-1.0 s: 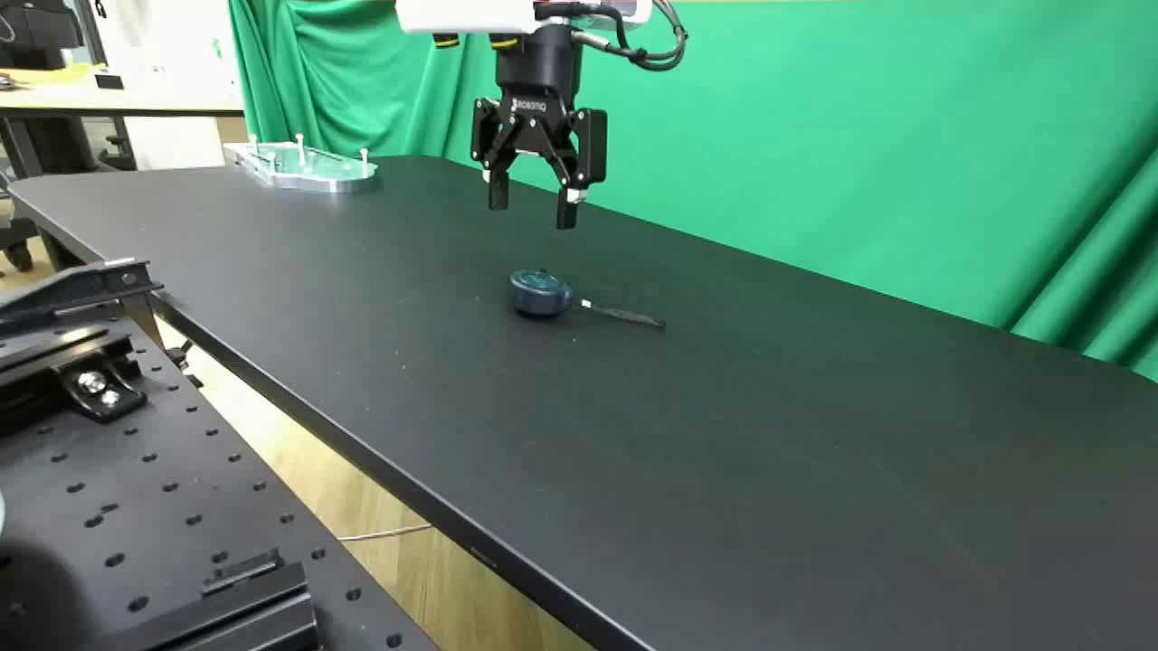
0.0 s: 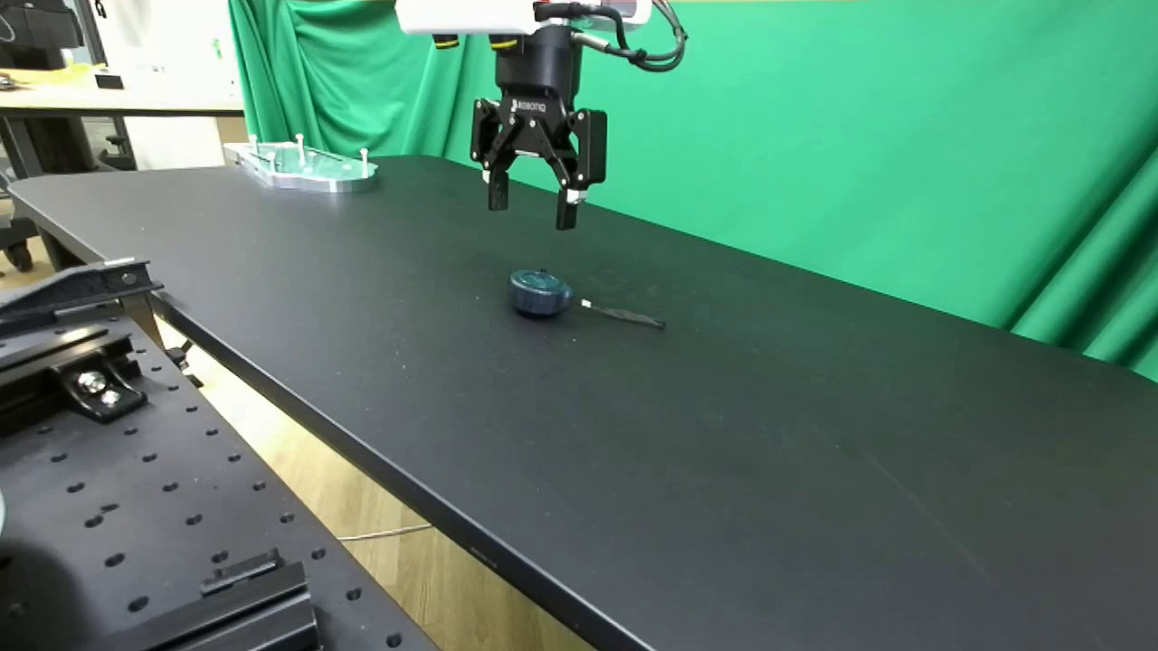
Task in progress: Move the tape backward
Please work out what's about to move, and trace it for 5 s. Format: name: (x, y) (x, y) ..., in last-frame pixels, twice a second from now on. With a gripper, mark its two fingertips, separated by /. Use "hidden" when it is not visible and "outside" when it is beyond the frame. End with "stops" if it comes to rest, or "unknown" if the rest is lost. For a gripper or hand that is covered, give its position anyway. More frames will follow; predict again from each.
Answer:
dark blue tape measure: (541, 293) (541, 293) (541, 293) (541, 293) (540, 294) (539, 293) (541, 281) (554, 264) (582, 254) (590, 263) (591, 269)
black robot gripper: (498, 208)/(565, 228) (509, 216)/(578, 230) (516, 232)/(584, 244) (516, 261)/(579, 276) (516, 286)/(568, 302) (516, 298)/(556, 315) (518, 285)/(561, 302) (527, 268)/(577, 283) (555, 262)/(607, 269) (564, 272)/(615, 277) (560, 262)/(620, 267)

